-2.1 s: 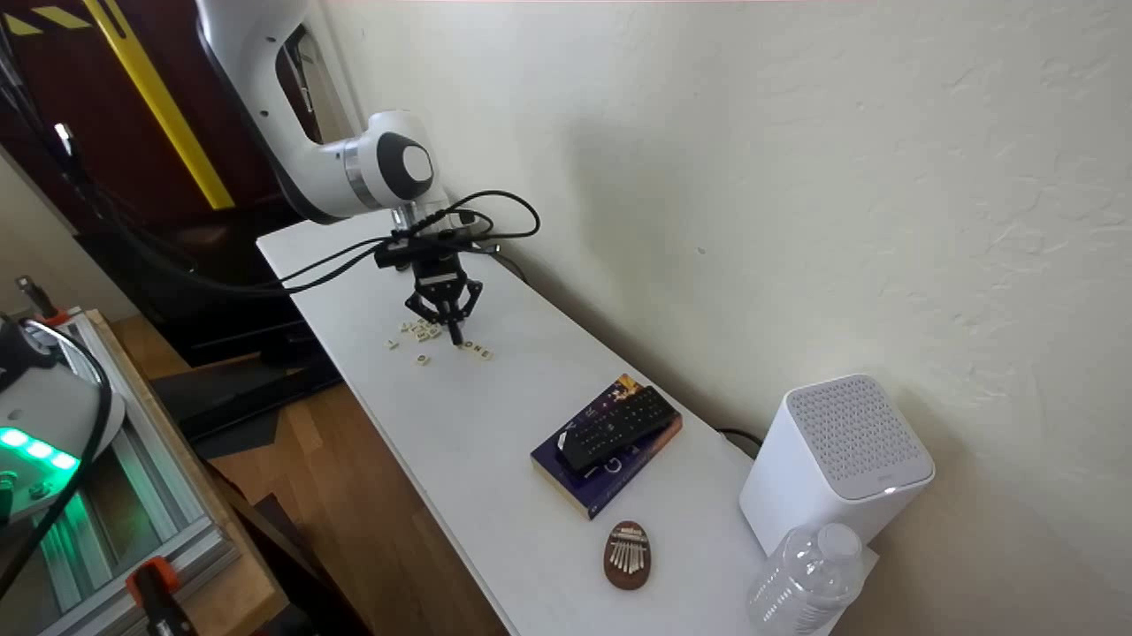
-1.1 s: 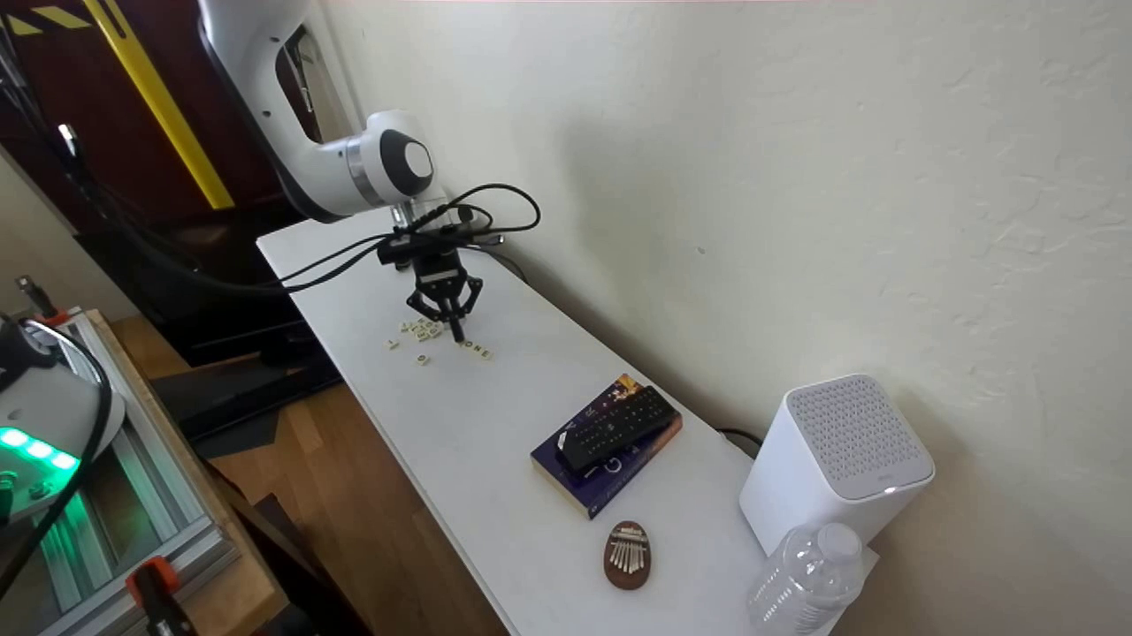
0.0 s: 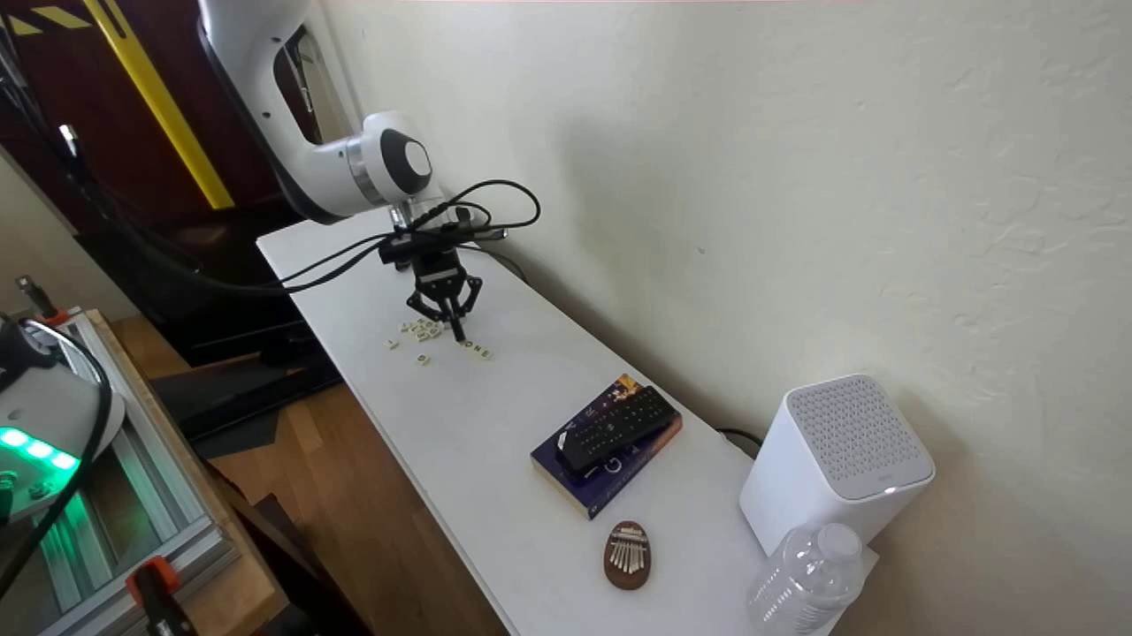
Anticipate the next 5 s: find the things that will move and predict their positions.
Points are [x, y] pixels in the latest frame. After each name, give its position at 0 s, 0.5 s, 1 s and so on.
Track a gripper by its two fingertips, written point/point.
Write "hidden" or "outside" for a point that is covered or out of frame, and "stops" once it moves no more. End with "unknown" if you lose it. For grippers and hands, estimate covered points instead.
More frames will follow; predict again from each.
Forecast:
gripper: [462, 340]/[462, 340] [463, 343]/[462, 343] [463, 344]/[463, 344] [464, 344]/[464, 344] [466, 346]/[465, 346] [469, 341]/[468, 341] [464, 336]/[464, 336] [460, 333]/[459, 333] [458, 332]/[458, 332] [457, 329]/[457, 329] [463, 326]/[444, 320]

